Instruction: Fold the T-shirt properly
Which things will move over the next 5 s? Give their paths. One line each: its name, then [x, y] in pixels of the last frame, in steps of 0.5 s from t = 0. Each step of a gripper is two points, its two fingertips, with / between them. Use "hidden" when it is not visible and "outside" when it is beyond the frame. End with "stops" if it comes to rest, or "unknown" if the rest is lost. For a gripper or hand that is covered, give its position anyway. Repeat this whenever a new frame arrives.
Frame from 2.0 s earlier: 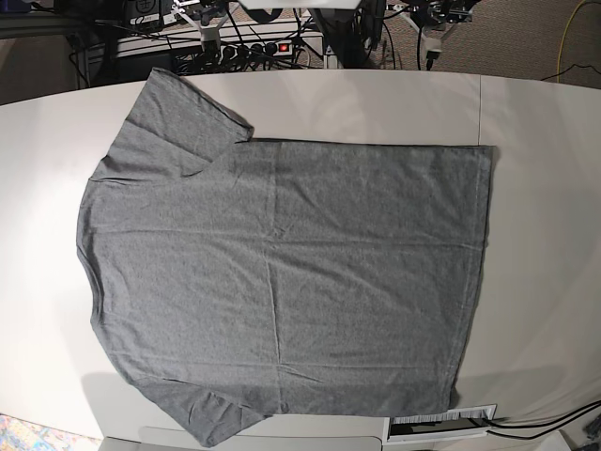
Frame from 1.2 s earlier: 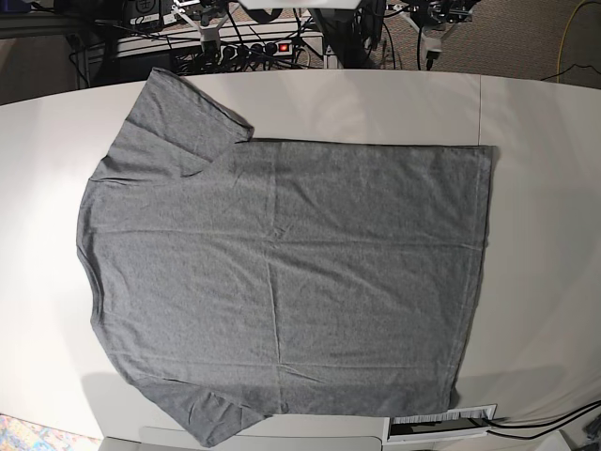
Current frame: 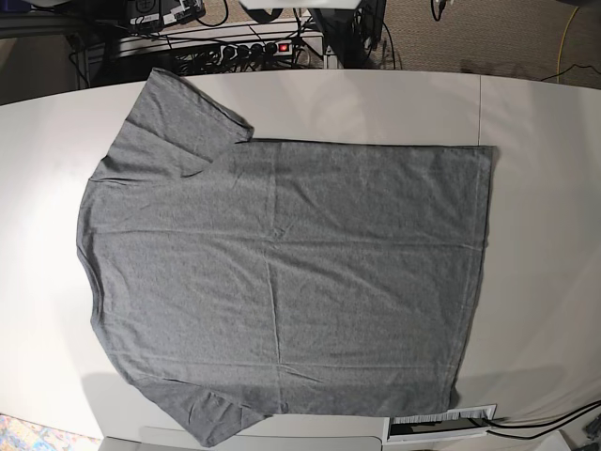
robot's left gripper: outside outside [478, 2]/[477, 2] [463, 42]/[462, 42] [467, 93]/[466, 93] [465, 116]/[465, 115] [455, 130]/[452, 114] [464, 155]/[462, 140] [470, 164]/[468, 149] [469, 151]/[469, 150] [458, 135]/[458, 134]
robot's right gripper: outside outside [103, 4]/[103, 4] [97, 40]/[96, 40] [123, 66]/[123, 66] [139, 73]/[130, 81] [141, 70]/[133, 79] [141, 70]/[133, 79] [140, 73]/[132, 81] [138, 74]/[130, 82] [151, 64]/[134, 84]

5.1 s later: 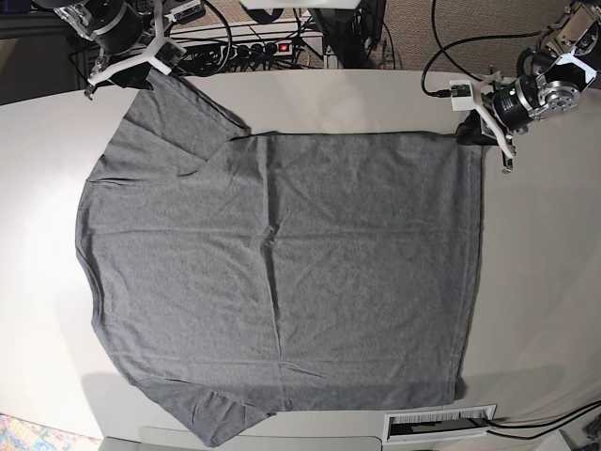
robot's left gripper: [457, 134]/[457, 132] [457, 133]/[456, 131] [454, 132]/[454, 131] [454, 133]/[454, 131] [453, 133]/[453, 131] [454, 120]/[454, 119] [453, 122]/[453, 120] stops
robot's right gripper: [154, 63]/[137, 83] [150, 80]/[133, 99] [145, 78]/[128, 96] [141, 82]/[130, 94] [131, 76]/[131, 76] [138, 56]/[132, 62] [141, 71]/[122, 89] [128, 72]/[128, 73] [137, 59]/[122, 73] [143, 71]/[125, 87] [128, 60]/[126, 61]

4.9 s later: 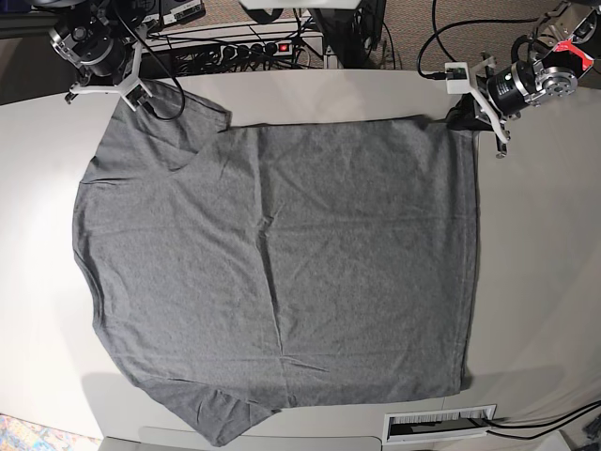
grey T-shirt: [269, 252] [266, 234] [278, 214] [280, 210] [281, 207] [280, 214] [284, 244] [285, 256] stops
robot's left gripper: [449, 120]/[448, 119] [462, 110]/[462, 109] [471, 87]/[471, 86] [477, 52]/[478, 51] [479, 107]/[479, 106] [480, 180]/[480, 178] [494, 216]/[494, 215] [507, 241]/[507, 239] [501, 239]/[501, 238] [503, 253]/[502, 252] [498, 244]/[493, 236]
robot's right gripper: [127, 71]/[125, 73] [127, 39]/[125, 41] [103, 41]/[101, 43] [95, 13]/[94, 14] [99, 68]/[97, 70] [98, 134]/[96, 135] [90, 186]/[87, 188] [80, 220]/[78, 221] [107, 263]/[105, 264] [105, 272]/[103, 273] [106, 261]/[95, 266]

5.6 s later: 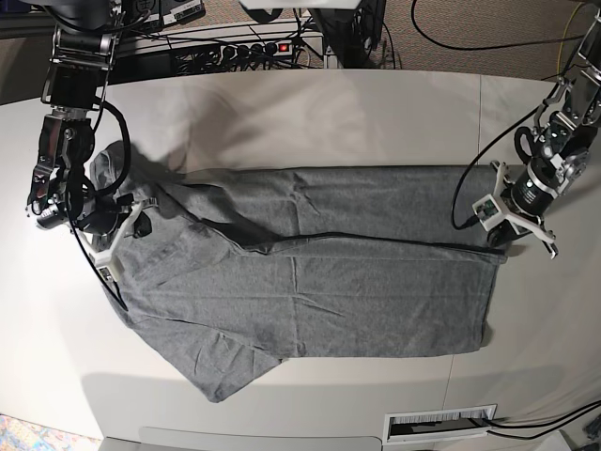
grey T-shirt: [285, 259] [281, 257] [278, 254] [280, 244] [285, 223] [283, 208] [279, 201] [279, 196] [282, 198] [286, 202] [273, 189]
robot's left gripper: [492, 244]/[491, 243] [463, 207]/[462, 206] [461, 187]/[460, 186] [465, 164]/[465, 163] [473, 136]/[472, 135] [466, 110]/[466, 109] [466, 110]/[465, 109] [472, 106]/[472, 105] [477, 108]/[477, 107] [493, 133]/[493, 132] [500, 150]/[500, 149]
robot's right gripper: [146, 218]/[144, 219] [148, 192]/[147, 192] [119, 203]/[119, 203] [121, 180]/[120, 180] [113, 152]/[112, 152] [120, 132]/[120, 132] [133, 112]/[132, 112] [129, 111]/[129, 111] [131, 108]/[130, 108] [132, 109]/[131, 109] [108, 107]/[107, 107]

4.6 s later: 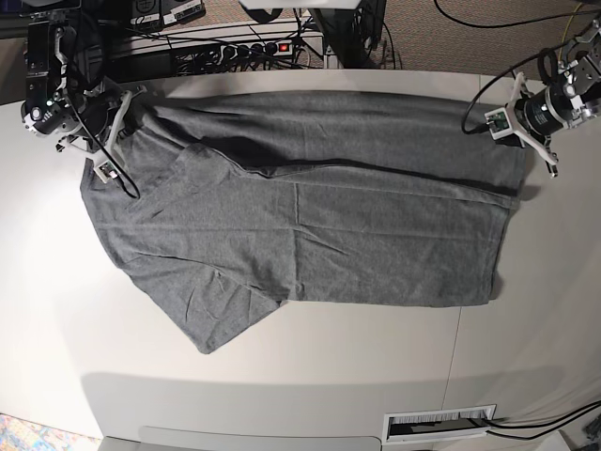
grey T-shirt: [287, 203] [269, 186] [269, 186] [269, 186] [269, 186] [269, 186] [269, 187] [271, 188] [282, 191] [298, 195] [298, 196]
robot's left gripper: [495, 136]/[494, 135] [498, 156]/[498, 155] [491, 241]/[490, 240] [466, 288]/[457, 281] [483, 304]/[469, 298] [462, 286]/[449, 281] [451, 285]/[450, 284] [445, 298]/[444, 298] [492, 303]/[490, 302] stops
robot's right gripper: [131, 108]/[131, 109] [99, 116]/[98, 116] [86, 161]/[86, 162] [75, 201]/[67, 203] [66, 237]/[51, 238] [63, 245]/[49, 246] [63, 248]/[48, 249] [73, 275]/[59, 276] [107, 287]/[94, 292] [132, 283]/[119, 290] [134, 266]/[128, 269]

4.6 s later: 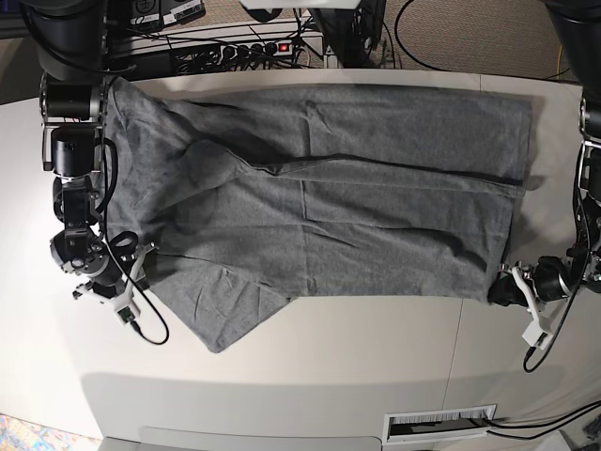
robot's left gripper: [490, 299]/[489, 299] [490, 299]/[489, 299] [494, 299]/[493, 299] [502, 296]/[501, 295] stops
robot's right gripper: [138, 278]/[125, 285] [133, 265]/[132, 265] [124, 280]/[123, 280] [110, 286]/[110, 286] [134, 280]/[117, 288] [132, 267]/[126, 270] [126, 265]/[125, 266] [141, 274]/[117, 283] [141, 267]/[117, 276] [132, 263]/[131, 263] [132, 283]/[131, 283]

